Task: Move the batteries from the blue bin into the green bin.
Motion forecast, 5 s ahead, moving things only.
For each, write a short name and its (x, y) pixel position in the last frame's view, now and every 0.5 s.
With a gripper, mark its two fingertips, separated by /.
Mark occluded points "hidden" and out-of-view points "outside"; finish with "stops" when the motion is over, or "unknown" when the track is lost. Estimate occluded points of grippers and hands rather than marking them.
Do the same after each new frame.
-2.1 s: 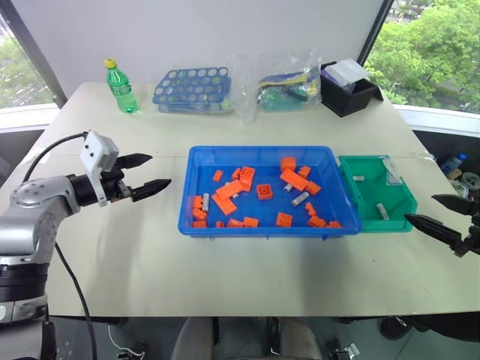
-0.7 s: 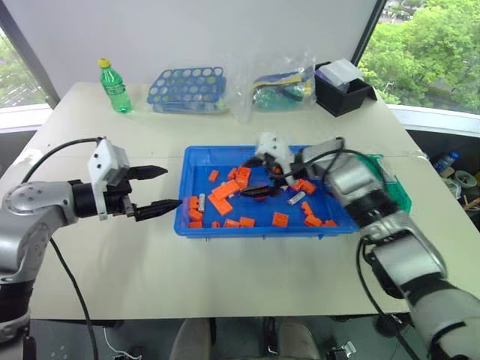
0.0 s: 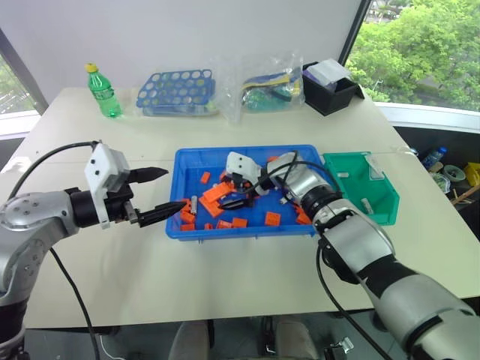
grey battery: (194, 205) (194, 205) (194, 205) (193, 205) (192, 205) (192, 205) (192, 204) (191, 202) (191, 202) (192, 203) (283, 186)
long orange brick: (217, 193) (213, 191) (226, 197) (243, 204) (259, 211) stops
long orange brick: (211, 205) (210, 205) (210, 205) (209, 205) (209, 205) (209, 205) (209, 205) (210, 206) (215, 208) (222, 209) (223, 209)
left gripper: (169, 172)/(187, 203) (169, 170)/(187, 201) (164, 168)/(183, 198) (156, 168)/(175, 198) (148, 168)/(167, 197) (146, 170)/(165, 199) (146, 168)/(166, 197) (148, 165)/(168, 195) (152, 162)/(171, 193) (156, 160)/(174, 191) (175, 162)/(192, 191)
right gripper: (219, 207)/(222, 178) (217, 196)/(219, 184) (209, 201)/(212, 185) (199, 206)/(203, 186) (189, 211)/(194, 187) (193, 217)/(197, 193) (191, 215)/(196, 193) (190, 214)/(195, 194) (189, 211)/(194, 198) (191, 209)/(197, 200) (280, 192)/(288, 186)

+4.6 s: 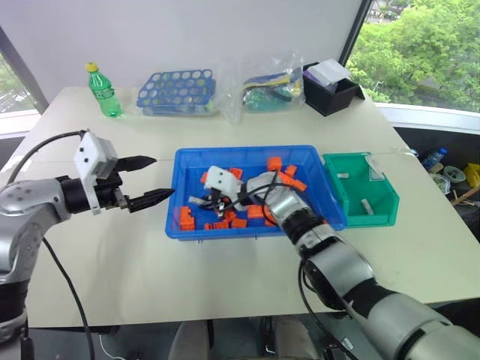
grey battery: (197, 201) (304, 182) (368, 170) hidden hidden hidden hidden hidden hidden hidden hidden
left gripper: (157, 160)/(175, 190) (180, 162)/(196, 191) (195, 163)/(208, 192) (187, 161)/(200, 191) (172, 160)/(188, 191) (173, 159)/(190, 190) (175, 158)/(192, 189) stops
right gripper: (198, 206)/(203, 198) (301, 189)/(309, 183) (349, 168)/(364, 161) (287, 171)/(308, 158) (219, 197)/(236, 179) (210, 196)/(221, 181) (215, 196)/(219, 183) (225, 189)/(228, 176) (211, 188)/(227, 172) (210, 192)/(220, 180) (209, 195)/(214, 187)

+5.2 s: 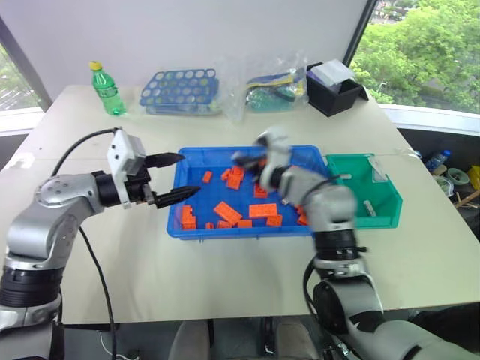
grey battery: (240, 157) (363, 166) hidden hidden hidden hidden hidden hidden hidden hidden (360, 205)
grey battery: (289, 198) (285, 196) (286, 196) (290, 197) (291, 197) (289, 197) (288, 196) (288, 196) (290, 197) (288, 198) (351, 171)
grey battery: hidden (276, 182) (277, 182) (280, 183) (281, 184) (270, 177) hidden (266, 175) (268, 175) stops
left gripper: (185, 157)/(200, 188) (207, 155)/(220, 185) (209, 156)/(222, 186) (201, 157)/(214, 188) (195, 157)/(209, 189) (194, 154)/(209, 185) (195, 149)/(211, 181) (201, 150)/(216, 181) stops
right gripper: (235, 160)/(241, 155) (346, 169)/(357, 164) (300, 174)/(321, 164) (277, 174)/(299, 159) (277, 178)/(295, 167) (267, 169)/(285, 155) (237, 171)/(256, 154) (268, 194)/(286, 176) (283, 204)/(301, 187) (278, 206)/(293, 191) (336, 176)/(357, 166)

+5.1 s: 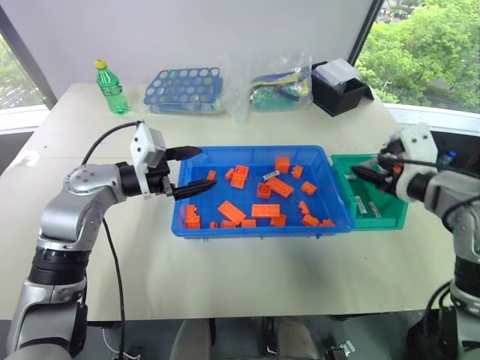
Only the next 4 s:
grey battery: (271, 175) (265, 175) (268, 175) (265, 177) (262, 177) (256, 181) (253, 184) (275, 180) (365, 149)
long orange brick: (265, 211) (260, 210) (262, 211) (259, 210) (258, 210) (258, 211) (257, 214) stops
square orange brick: (264, 191) (258, 190) (261, 191) (264, 193) (262, 194) (258, 198) (256, 201) stops
right gripper: (351, 169)/(373, 159) (317, 160)/(345, 148) (264, 174)/(280, 157) (252, 181)/(260, 164) (251, 181)/(257, 165) (251, 186)/(255, 167) (249, 187)/(253, 173) (270, 189)/(270, 175) (359, 164)/(361, 152)

